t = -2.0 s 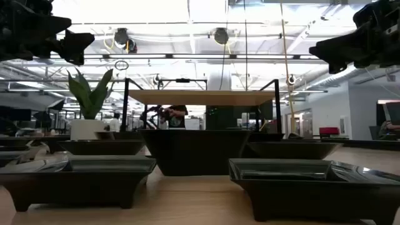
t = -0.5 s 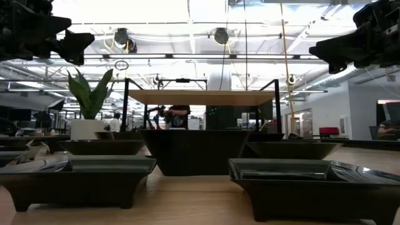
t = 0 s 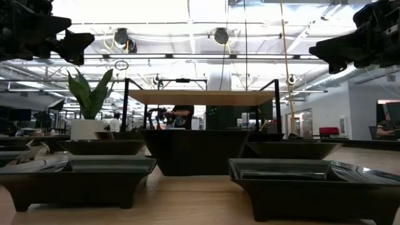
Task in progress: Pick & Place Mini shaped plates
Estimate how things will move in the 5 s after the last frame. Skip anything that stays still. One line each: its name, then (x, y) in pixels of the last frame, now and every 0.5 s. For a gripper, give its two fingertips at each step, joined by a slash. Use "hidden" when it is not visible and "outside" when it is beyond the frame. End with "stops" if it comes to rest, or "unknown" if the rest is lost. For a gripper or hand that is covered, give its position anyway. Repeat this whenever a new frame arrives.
small black oval plate: (294, 146) (294, 146) (294, 146) (294, 146) (294, 146) (294, 146) (294, 146) (294, 146) (294, 146) (288, 136) (280, 123)
robot's left gripper: (94, 35)/(70, 22) (94, 35)/(70, 22) (94, 36)/(70, 22) (98, 38)/(78, 26) (98, 27)/(78, 12) (106, 38)/(97, 23) (107, 41)/(99, 31) (110, 56)/(103, 49) (111, 66)/(105, 58) stops
robot's right gripper: (316, 59)/(310, 63) (316, 59)/(310, 63) (316, 59)/(310, 63) (316, 59)/(310, 63) (314, 62)/(309, 61) (315, 59)/(309, 63) (314, 44)/(307, 53) (289, 101)/(290, 104) (296, 143)/(298, 141) (303, 147)/(304, 147) (294, 139)/(294, 139)

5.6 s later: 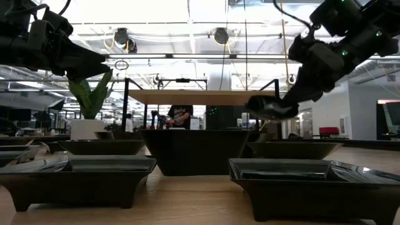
small black oval plate: (271, 108) (253, 68) (237, 38) (236, 54) (235, 70) (238, 85) (242, 93) stops
robot's left gripper: (112, 68)/(105, 59) (112, 67)/(106, 58) (112, 46)/(107, 39) (109, 27)/(104, 20) (105, 13)/(100, 10) (105, 14)/(100, 11) (106, 15)/(100, 9) (106, 16)/(100, 10) (107, 18)/(100, 10) (107, 19)/(100, 11) (108, 21)/(101, 13)
robot's right gripper: (279, 104)/(279, 104) (261, 66)/(261, 66) (248, 36)/(248, 36) (237, 43)/(237, 43) (239, 66)/(239, 66) (248, 83)/(248, 83) (252, 92)/(252, 92) (250, 92)/(252, 93) (246, 85)/(249, 87) (237, 39)/(239, 43) (241, 10)/(240, 17)

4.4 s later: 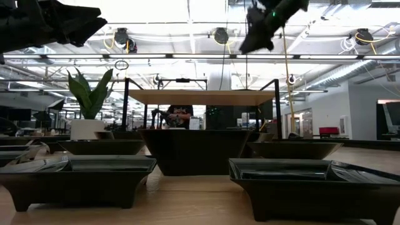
black boat-shaped plate: (295, 151) (295, 151) (295, 151) (295, 151) (295, 151) (295, 151) (295, 151) (301, 143) (305, 137) (305, 146) (305, 150)
robot's right gripper: (239, 49)/(241, 52) (238, 12)/(237, 18) (254, 8)/(249, 17) (271, 27)/(263, 33) (262, 40)/(255, 48) (275, 76)/(271, 81) (301, 121)/(295, 125) (296, 136)/(290, 140) (305, 152)/(300, 155) (296, 128)/(292, 133) (295, 134)/(292, 137)

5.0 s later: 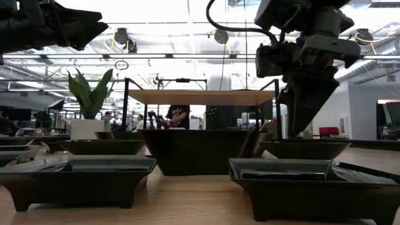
black boat-shaped plate: (305, 150) (305, 150) (305, 150) (319, 151) (319, 151) (295, 109) (272, 73) (253, 63) (235, 52) (227, 44) (220, 26)
robot's right gripper: (295, 134)/(292, 137) (302, 144)/(298, 147) (301, 144)/(299, 146) (300, 145)/(300, 145) (298, 144)/(298, 144) (289, 103)/(289, 103) (263, 57)/(263, 57) (243, 48)/(243, 48) (237, 47)/(237, 47) (231, 39)/(231, 39) (226, 22)/(226, 22)

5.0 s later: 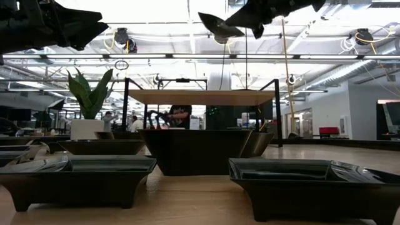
black boat-shaped plate: (220, 26) (223, 32) (232, 59) (239, 77) (242, 83) (243, 88) (244, 91) stops
robot's right gripper: (226, 22)/(226, 22) (229, 25)/(229, 25) (236, 58)/(236, 58) (243, 72)/(243, 72) (244, 78)/(244, 78) (245, 78)/(245, 78) (246, 78)/(248, 79) (249, 31)/(250, 34) (252, 20)/(251, 23) (258, 34)/(257, 36) (277, 40)/(274, 42)

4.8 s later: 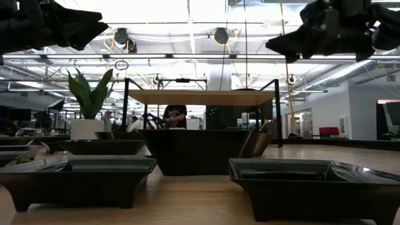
robot's left gripper: (109, 24)/(102, 15) (109, 24)/(102, 15) (111, 34)/(102, 18) (111, 40)/(97, 16) (69, 99)/(68, 80) outside outside outside outside stops
robot's right gripper: (268, 41)/(266, 44) (290, 34)/(286, 37) (293, 39)/(289, 42) (293, 41)/(289, 44) (292, 48)/(288, 51) stops

